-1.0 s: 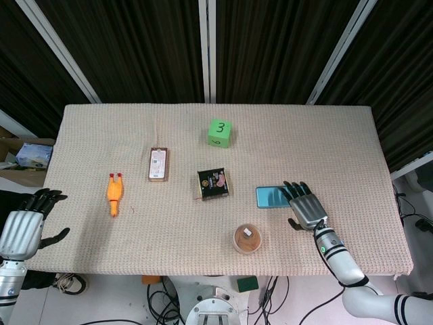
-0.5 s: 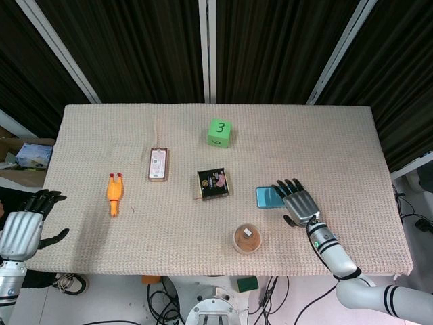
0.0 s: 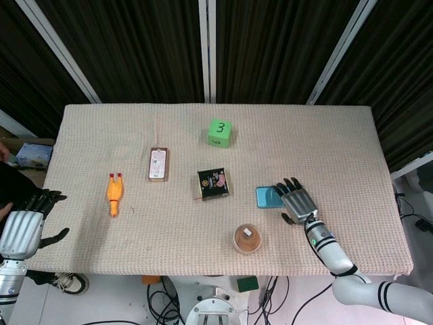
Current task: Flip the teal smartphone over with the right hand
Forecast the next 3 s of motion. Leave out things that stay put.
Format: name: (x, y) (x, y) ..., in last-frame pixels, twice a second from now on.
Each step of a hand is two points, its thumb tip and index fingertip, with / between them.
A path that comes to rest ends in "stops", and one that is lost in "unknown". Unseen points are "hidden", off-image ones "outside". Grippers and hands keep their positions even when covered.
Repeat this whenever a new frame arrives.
right robot hand: (282, 214)/(273, 187) (280, 212)/(272, 187) (278, 209)/(271, 186) (277, 204)/(269, 186) (281, 200)/(274, 190) (282, 200)/(268, 180) (286, 190)/(270, 157)

